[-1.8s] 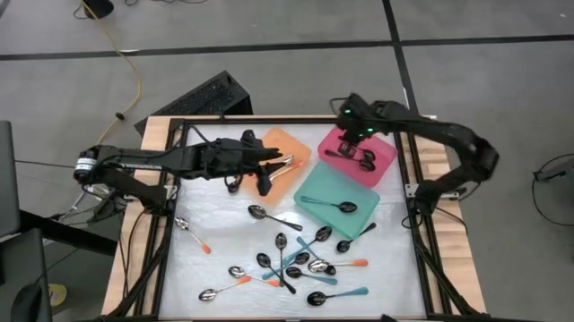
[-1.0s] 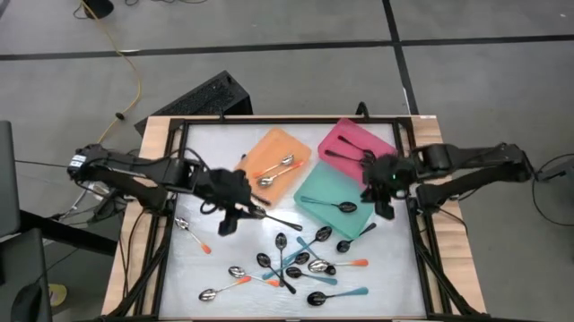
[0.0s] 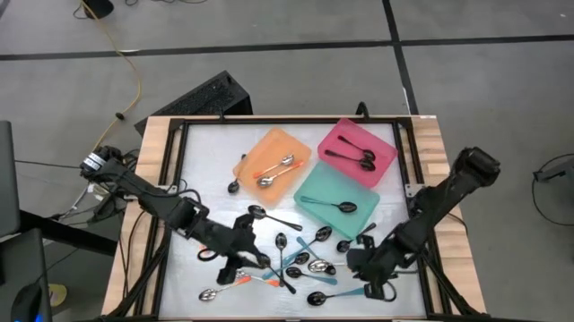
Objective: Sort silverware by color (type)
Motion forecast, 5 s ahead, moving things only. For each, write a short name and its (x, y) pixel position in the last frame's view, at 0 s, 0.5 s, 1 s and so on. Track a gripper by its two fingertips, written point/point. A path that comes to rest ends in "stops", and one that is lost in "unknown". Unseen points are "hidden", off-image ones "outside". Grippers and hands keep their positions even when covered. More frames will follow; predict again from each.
black spoon with teal handle: (335, 295) (335, 295) (335, 295) (335, 295) (335, 295) (335, 295) (336, 294) (338, 292) (338, 280) (343, 235) (344, 199)
robot's left gripper: (262, 257)/(259, 265) (257, 264)/(255, 273) (257, 260)/(256, 268) (258, 258)/(256, 267) (258, 253)/(257, 261) (258, 252)/(257, 261) (258, 250)/(257, 259) (258, 249)/(257, 258) (258, 249)/(257, 258) (258, 249)/(257, 258) (259, 242)/(259, 251)
robot's right gripper: (353, 280)/(353, 274) (340, 292)/(338, 286) (335, 301)/(334, 295) (340, 303)/(338, 290) (338, 298)/(336, 286) (337, 301)/(336, 289) (338, 291)/(338, 286) (338, 289)/(338, 289) (337, 287)/(336, 287) (342, 236)/(342, 236) (348, 194)/(348, 194)

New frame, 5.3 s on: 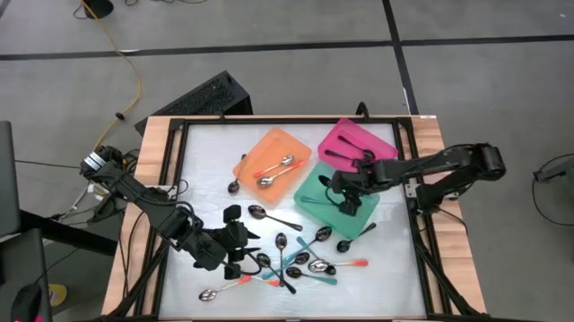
robot's left gripper: (260, 239)/(260, 248) (258, 237)/(258, 246) (257, 237)/(258, 246) (257, 237)/(257, 245) (254, 234)/(255, 242) (248, 218)/(249, 226) (223, 230)/(221, 239) (209, 240)/(206, 249) (199, 230)/(195, 239) (203, 240)/(199, 248) (202, 244)/(200, 250)
robot's right gripper: (343, 188)/(343, 188) (337, 191)/(337, 191) (335, 190)/(335, 190) (334, 191)/(334, 188) (331, 181)/(332, 178) (352, 185)/(353, 181) (362, 195)/(362, 191) (360, 200)/(360, 196) (346, 193)/(347, 189) stops

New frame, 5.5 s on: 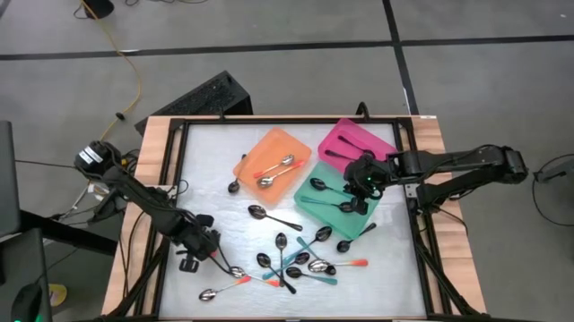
silver spoon with orange handle: (196, 241) (213, 251) (213, 251) (213, 251) (214, 251) (220, 245) (239, 214) (259, 165) (260, 131) (269, 125) (275, 135)
robot's left gripper: (206, 252)/(206, 252) (234, 240)/(234, 240) (222, 242)/(222, 246) (215, 242)/(215, 252) (211, 250)/(211, 258) (220, 248)/(220, 248) (239, 220)/(239, 220) (263, 160)/(263, 160) (261, 128)/(261, 128) (271, 124)/(271, 124) (278, 137)/(278, 137)
robot's right gripper: (343, 192)/(344, 189) (339, 186)/(340, 182) (339, 184)/(339, 180) (337, 183)/(338, 180) (337, 183)/(338, 180) (334, 177)/(334, 173) (328, 156)/(328, 152) (306, 131)/(307, 128) (290, 134)/(290, 131) (280, 140)/(279, 132) (282, 135)/(281, 124)

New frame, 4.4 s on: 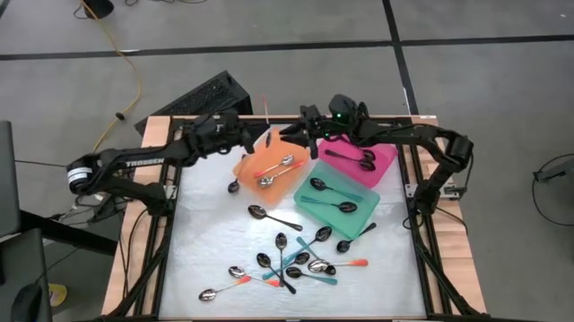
silver spoon with orange handle: (267, 123) (274, 133) (279, 137) (282, 137) (282, 135) (282, 134) (290, 119) (290, 120) (278, 137) (276, 151) (277, 156)
robot's left gripper: (269, 125)/(269, 125) (277, 134)/(277, 134) (282, 140)/(282, 140) (283, 137)/(283, 137) (283, 136)/(283, 136) (283, 135)/(283, 136) (280, 130)/(282, 132) (267, 96)/(268, 99) (264, 93)/(265, 95) (264, 93)/(265, 95) (258, 86)/(260, 88)
robot's right gripper: (280, 138)/(279, 133) (281, 138)/(280, 127) (278, 137)/(276, 125) (280, 132)/(279, 120) (279, 130)/(279, 129) (279, 129)/(279, 129) (289, 109)/(289, 108) (287, 116)/(287, 116) (273, 134)/(273, 134) (271, 146)/(271, 145) (267, 150)/(267, 150)

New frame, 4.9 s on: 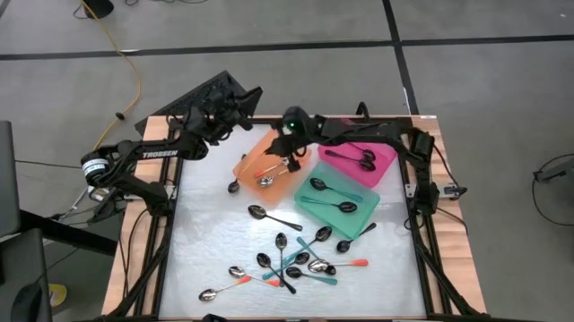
robot's right gripper: (266, 152)/(265, 152) (274, 152)/(274, 152) (274, 162)/(273, 162) (274, 166)/(274, 166) (274, 167)/(273, 166) (274, 169)/(272, 166) (272, 168)/(269, 164) (271, 169)/(268, 165) (271, 169)/(269, 165) (273, 173)/(268, 162) (272, 168)/(267, 157)

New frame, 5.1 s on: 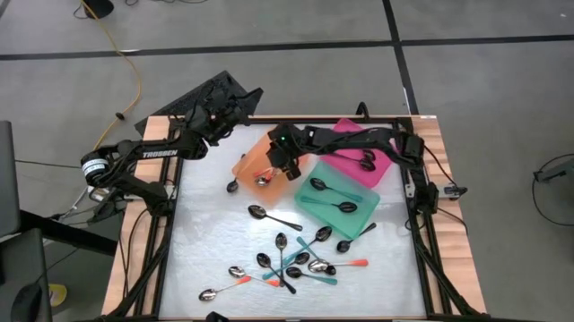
robot's left gripper: (261, 89)/(262, 90) (259, 88)/(261, 89) (260, 93)/(262, 93) (263, 94)/(264, 95) (263, 92)/(264, 93) (259, 88)/(259, 89) (248, 86)/(247, 89) (236, 96)/(237, 98) (258, 151)/(258, 153) (261, 186)/(261, 188) (257, 191)/(257, 193)
robot's right gripper: (271, 166)/(266, 154) (277, 154)/(273, 141) (283, 138)/(281, 124) (291, 123)/(290, 109) (314, 112)/(314, 97) (332, 107)/(333, 92) (355, 108)/(353, 93) (386, 103)/(387, 85) (398, 136)/(397, 121) (401, 158)/(400, 145) (390, 162)/(387, 152)

